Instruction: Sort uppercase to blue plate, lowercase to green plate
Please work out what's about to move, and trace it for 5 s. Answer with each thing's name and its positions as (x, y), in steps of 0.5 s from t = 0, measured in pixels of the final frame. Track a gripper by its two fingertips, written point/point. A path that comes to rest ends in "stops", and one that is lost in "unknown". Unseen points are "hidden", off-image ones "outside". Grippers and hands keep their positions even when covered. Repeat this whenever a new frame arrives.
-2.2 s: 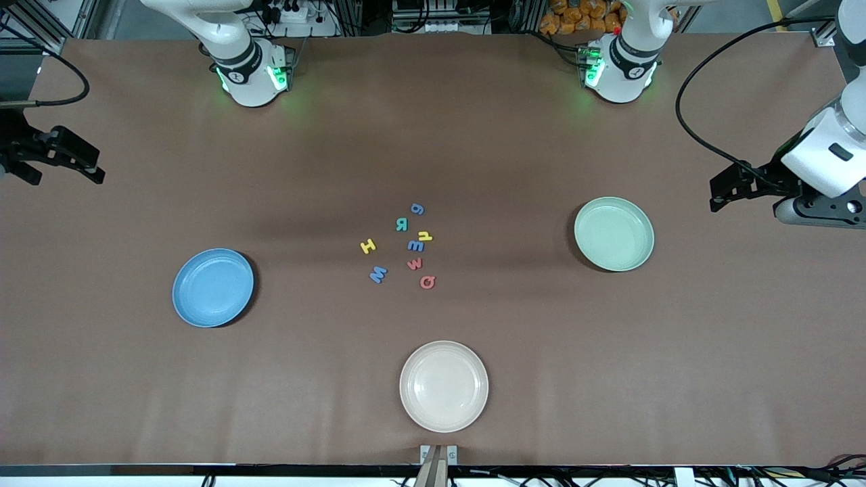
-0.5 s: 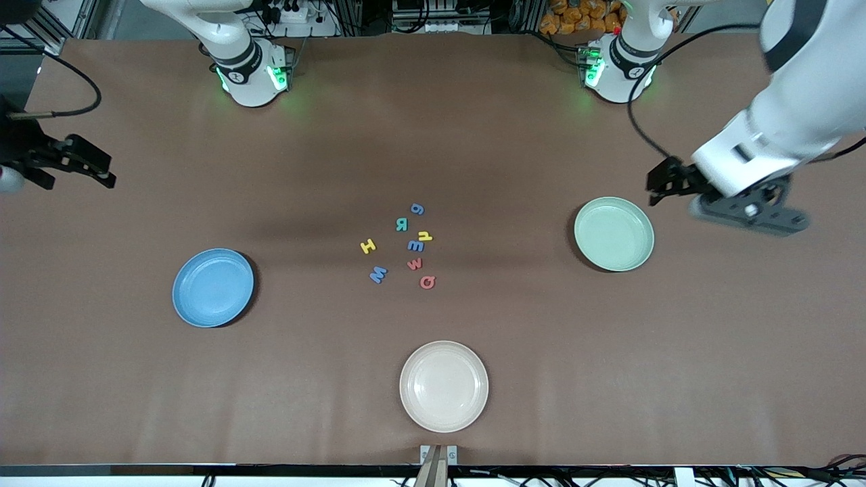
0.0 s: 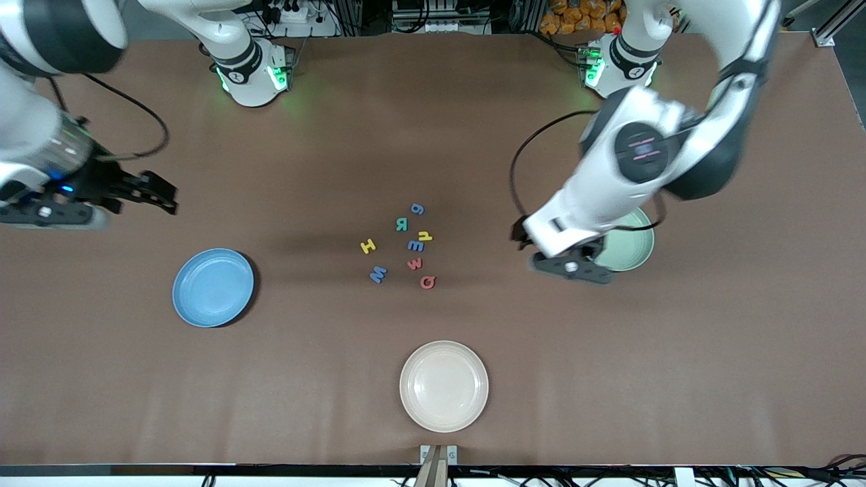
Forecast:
robot's left gripper: (522, 247)/(568, 257) (455, 260)/(494, 269) (427, 260)/(462, 272) (389, 233)/(422, 247) (394, 219)/(424, 234) (409, 222)/(438, 239) (409, 226)/(438, 242) (412, 231)/(440, 247) stops
robot's right gripper: (124, 209)/(175, 210) (165, 227)/(212, 232) (190, 233)/(236, 242) (207, 243)/(250, 252) (198, 246)/(240, 257) (197, 247)/(236, 260) stops

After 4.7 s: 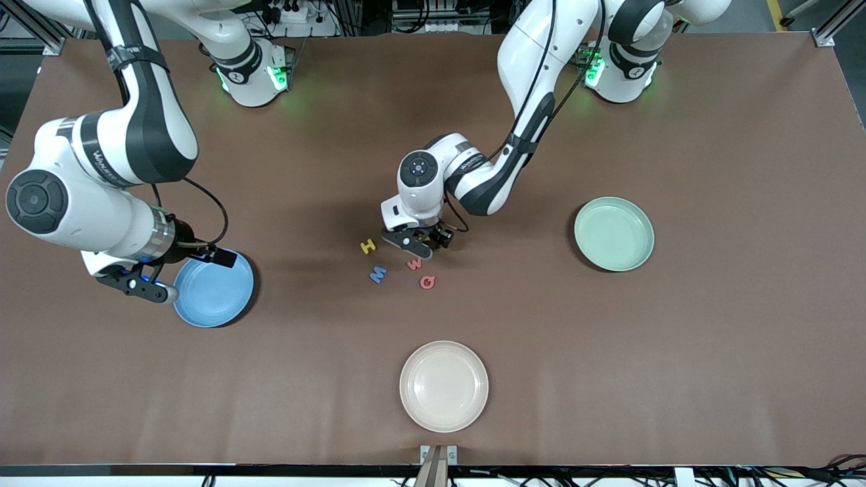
robot's left gripper: (415, 234)/(437, 245) (416, 235)/(434, 244) (417, 235)/(433, 243) (418, 235)/(430, 241) (418, 235)/(430, 241) (433, 237)/(446, 243) (466, 241)/(479, 249) (520, 249)/(534, 257) (581, 254)/(594, 263) (593, 239)/(606, 249) (594, 225)/(609, 236)
robot's right gripper: (193, 247)/(232, 260) (191, 247)/(231, 261) (190, 248)/(229, 261) (188, 249)/(228, 262) (188, 249)/(227, 263) (187, 250)/(227, 263) (196, 249)/(236, 262) (244, 253)/(283, 269) (298, 264)/(333, 283) (331, 271)/(364, 289) (349, 276)/(380, 293)

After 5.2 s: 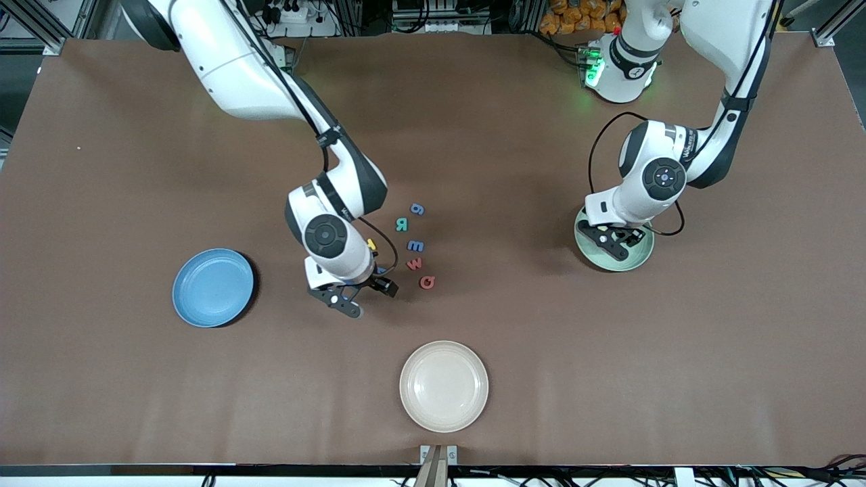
blue uppercase letter M: (377, 275) hidden hidden hidden hidden (377, 278) (367, 283) (327, 296) (267, 304) (211, 295) (211, 294)
robot's left gripper: (591, 222)/(615, 240) (586, 230)/(618, 250) (555, 237)/(589, 255) (516, 245)/(552, 259) (485, 261)/(520, 274) (477, 267)/(512, 280) (469, 271)/(504, 285) (453, 268)/(487, 283) (428, 266)/(460, 284) (405, 240)/(436, 257) (409, 225)/(439, 239)
robot's right gripper: (356, 274)/(387, 290) (364, 271)/(393, 286) (363, 270)/(393, 285) (364, 269)/(393, 284) (365, 267)/(394, 282) (374, 271)/(388, 278) (370, 277)/(381, 282) (326, 290)/(338, 296) (265, 296)/(277, 301) (204, 294)/(218, 296) (189, 288)/(205, 290)

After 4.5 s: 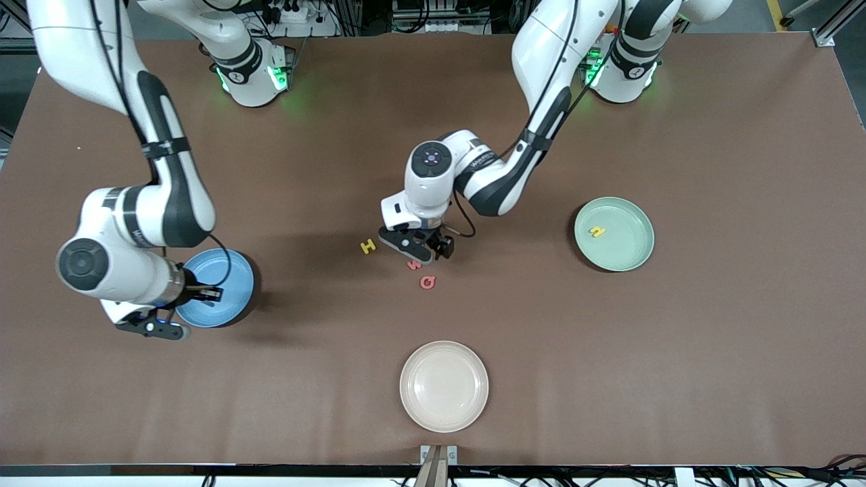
robot's left gripper: (405, 239)/(436, 256) (409, 225)/(440, 239) (406, 213)/(437, 223) (404, 207)/(435, 216) (404, 209)/(436, 217) (401, 211)/(432, 219) (401, 205)/(428, 212) (403, 206)/(425, 212) stops
robot's right gripper: (203, 293)/(217, 296) (189, 288)/(205, 290) (174, 286)/(210, 291) (174, 284)/(210, 290) (175, 281)/(211, 287) (171, 282)/(208, 287) (172, 283)/(209, 287) (174, 282)/(211, 287) (184, 280)/(222, 284) (182, 282)/(220, 286) (191, 283)/(229, 288)

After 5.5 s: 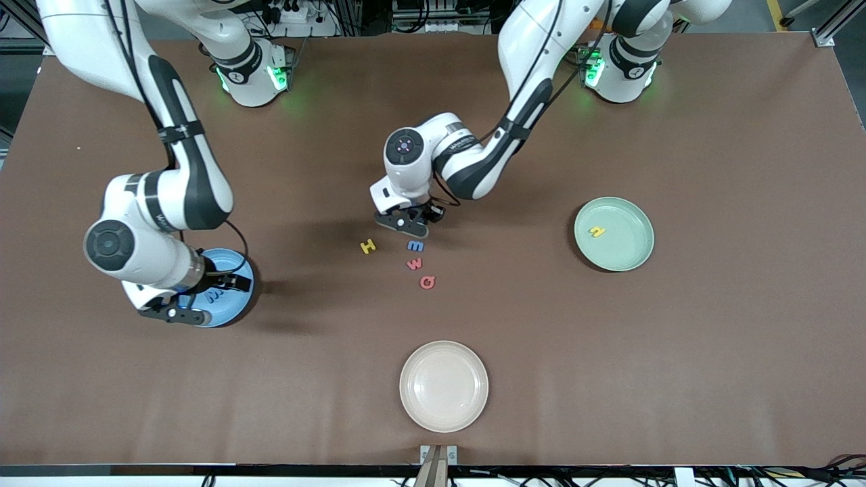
robot's left gripper: (413, 217)/(425, 221) (446, 224)/(458, 230) (496, 234)/(508, 241) (552, 247)/(563, 255) (591, 236)/(602, 245) (615, 238)/(626, 246) (602, 230)/(627, 250) (555, 230)/(587, 249) (515, 238)/(550, 253) (512, 245)/(547, 259) (504, 243)/(539, 257)
robot's right gripper: (208, 281)/(246, 287) (264, 274)/(301, 276) (325, 259)/(360, 264) (379, 246)/(412, 257) (398, 241)/(431, 251) (404, 240)/(436, 249) (403, 241)/(435, 250) (398, 239)/(430, 247) (389, 226)/(422, 234) (390, 219)/(422, 225) (391, 219)/(417, 224)

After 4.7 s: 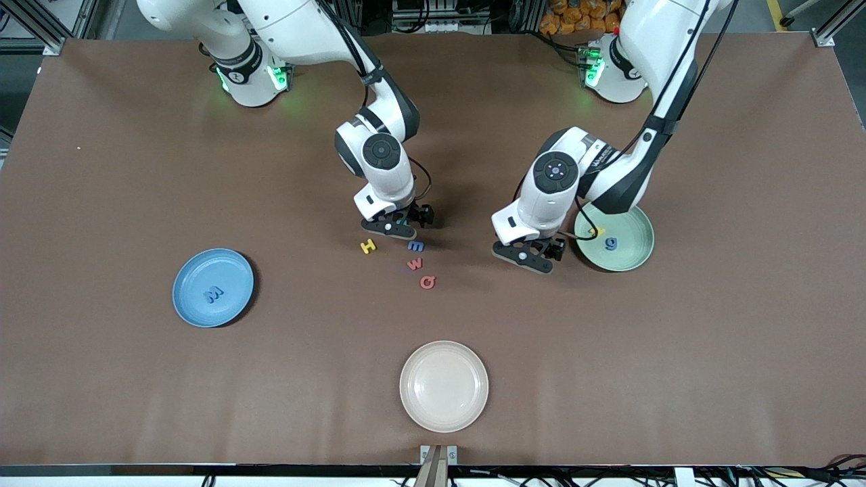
teal uppercase letter R: hidden hidden hidden hidden (252, 285) (240, 292) (226, 300) stops
robot's left gripper: (508, 245)/(543, 258) (502, 243)/(537, 256) (493, 244)/(527, 255) (488, 249)/(524, 260) (434, 236)/(470, 241) (415, 237)/(450, 238) (402, 243)/(435, 243) (406, 252)/(440, 252) (398, 241)/(431, 245) (405, 246)/(438, 255) (405, 246)/(437, 255)
robot's right gripper: (390, 218)/(421, 224) (395, 222)/(411, 225) (393, 227)/(403, 229) (345, 250)/(356, 253) (262, 278)/(273, 280) (208, 286)/(219, 285) (193, 287)/(224, 286) (187, 287)/(226, 286) stops

